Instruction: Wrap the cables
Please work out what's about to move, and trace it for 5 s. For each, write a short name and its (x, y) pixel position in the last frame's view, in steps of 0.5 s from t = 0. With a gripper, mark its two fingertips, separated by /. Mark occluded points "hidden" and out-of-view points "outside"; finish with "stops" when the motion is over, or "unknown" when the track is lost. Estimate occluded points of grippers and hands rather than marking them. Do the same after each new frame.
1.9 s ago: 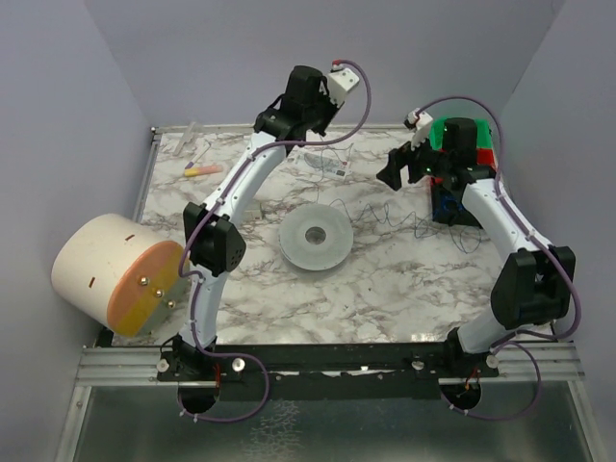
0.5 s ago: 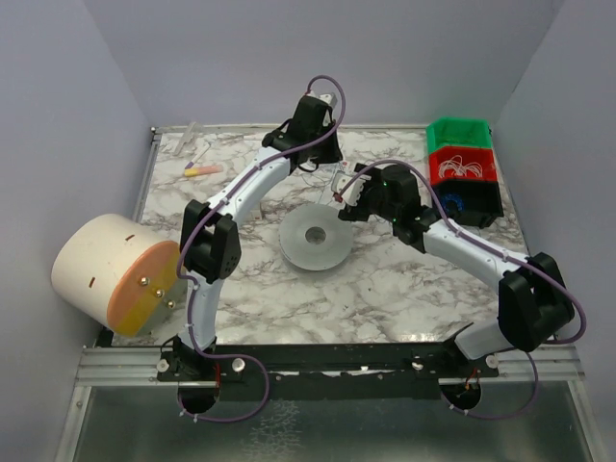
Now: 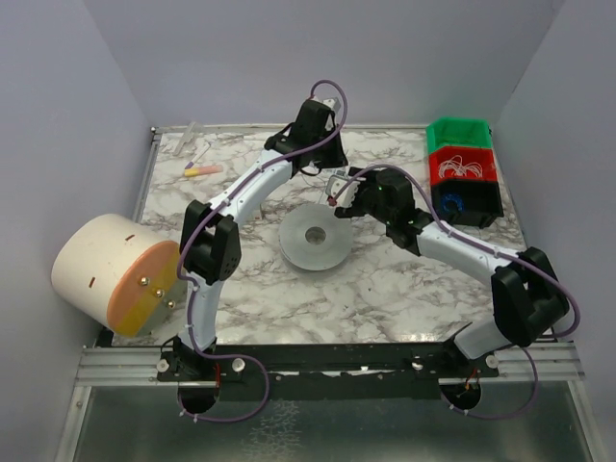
thin blue cable: (400, 212) (400, 212) (400, 212) (400, 211) (400, 210) (409, 216) (411, 218) stops
robot's left gripper: (346, 162)/(347, 162) (349, 160)/(349, 160) (350, 162)/(350, 162) (332, 151)/(354, 147) (301, 112)/(332, 128) (336, 168)/(347, 200) (351, 175)/(356, 206) (365, 187)/(367, 211) (372, 203)/(372, 203) (367, 200)/(367, 200) (362, 199)/(362, 199)
robot's right gripper: (344, 194)/(353, 170) (342, 183)/(351, 167) (345, 175)/(345, 175) (346, 177)/(346, 177) (363, 171)/(363, 171) (374, 183)/(374, 183) (375, 195)/(375, 195) (375, 199)/(375, 199) (376, 201)/(376, 201) (377, 203)/(377, 203) (378, 197)/(378, 197)

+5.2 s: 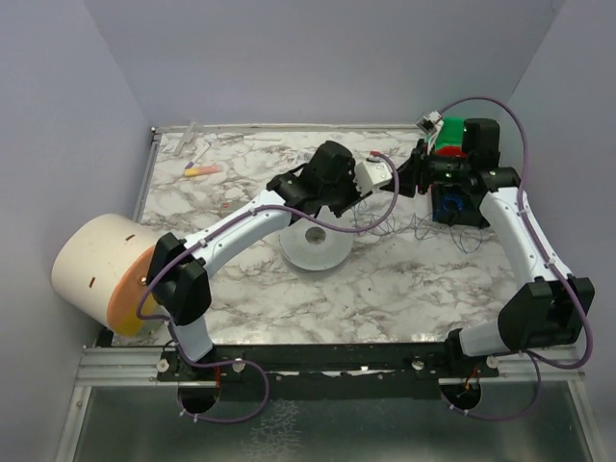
robot's left gripper: (352, 196)/(355, 202) (313, 148)/(330, 159) (330, 173)/(357, 181) (336, 178)/(361, 183) (338, 179)/(363, 183) (330, 173)/(355, 176) (329, 180)/(351, 182) (339, 185)/(356, 187) (349, 183)/(349, 183) (380, 166)/(380, 166) (386, 167)/(386, 167)
robot's right gripper: (381, 185)/(385, 180) (384, 173)/(396, 170) (395, 176)/(409, 172) (395, 176)/(409, 173) (395, 177)/(408, 174) (394, 178)/(408, 174) (394, 178)/(408, 174) (394, 179)/(408, 175) (394, 179)/(408, 175) (391, 184)/(404, 179) (395, 183)/(398, 181)

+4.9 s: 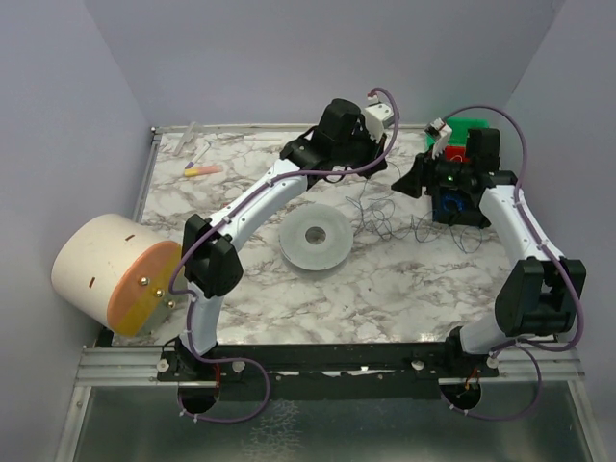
robot's left gripper: (387, 165)/(387, 165) (386, 168)/(386, 168) (390, 164)/(390, 164) (393, 163)/(393, 163) (360, 139)/(386, 159) (397, 197)/(402, 231) (385, 192)/(390, 224) (378, 168)/(385, 202) (383, 185)/(387, 216) (391, 197)/(391, 197) (385, 208)/(385, 208)
robot's right gripper: (394, 186)/(402, 180) (392, 185)/(401, 178) (393, 184)/(400, 178) (395, 181)/(395, 181) (394, 180)/(394, 180) (394, 182)/(394, 182) (395, 182)/(395, 182) (396, 183)/(396, 183) (395, 183)/(395, 183) (394, 183)/(394, 183) (403, 178)/(414, 171)

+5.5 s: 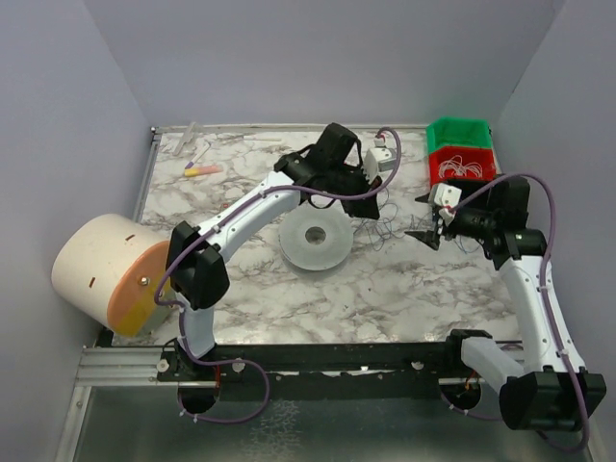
robot's left gripper: (380, 217)/(380, 217) (383, 238)/(383, 238) (384, 242)/(384, 242) (387, 243)/(387, 243) (385, 239)/(385, 240) (376, 221)/(381, 228) (377, 210)/(378, 213) (374, 210)/(374, 210) (361, 184)/(370, 194) (361, 190)/(371, 198) (375, 189)/(382, 197)
robot's right gripper: (406, 229)/(415, 200) (392, 239)/(394, 213) (382, 233)/(383, 218) (380, 223)/(380, 221) (377, 223)/(377, 223) (377, 204)/(377, 204) (377, 203)/(377, 203) (380, 197)/(380, 197) (385, 192)/(385, 192) stops

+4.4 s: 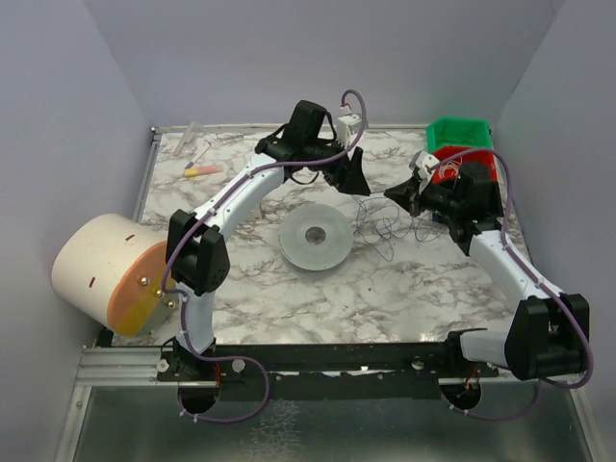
robot's left gripper: (361, 183)/(371, 192) (373, 188)/(381, 196) (379, 195)/(380, 197) (382, 199)/(382, 199) (388, 200)/(388, 200) (389, 197)/(389, 197) (388, 195)/(388, 195) (383, 189)/(383, 189) stops
robot's right gripper: (385, 191)/(385, 191) (384, 193)/(384, 193) (384, 194)/(384, 194) (381, 196)/(381, 196) (379, 203)/(379, 203) (376, 206)/(376, 206) (378, 205)/(379, 200) (387, 199)/(392, 188) (389, 195)/(395, 185) (384, 191)/(390, 183) (385, 188)/(387, 184)

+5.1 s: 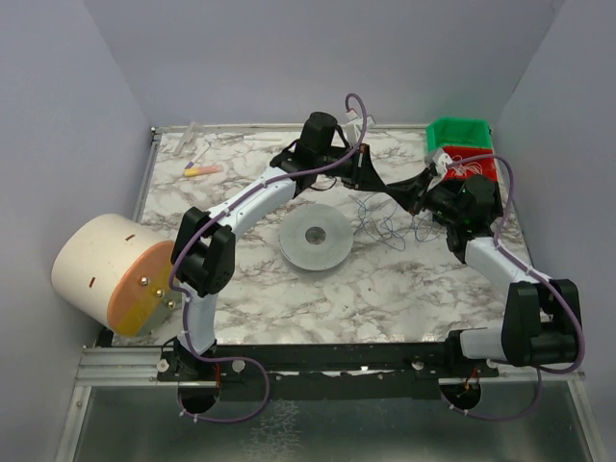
robot's left gripper: (388, 188)/(388, 188) (388, 188)/(388, 188) (389, 189)/(389, 189) (386, 188)/(390, 190) (354, 154)/(371, 165) (366, 185)/(382, 195) (384, 194)/(392, 201) (387, 199)/(388, 199) (390, 198)/(390, 199) (383, 197)/(383, 197) (370, 190)/(380, 197)
robot's right gripper: (385, 187)/(386, 186) (380, 195)/(380, 195) (379, 195)/(379, 195) (380, 192)/(380, 192) (384, 190)/(384, 190) (385, 192)/(385, 192) (384, 193)/(384, 193) (384, 194)/(384, 194) (383, 195)/(383, 195) (384, 197)/(384, 195) (389, 200)/(392, 192)

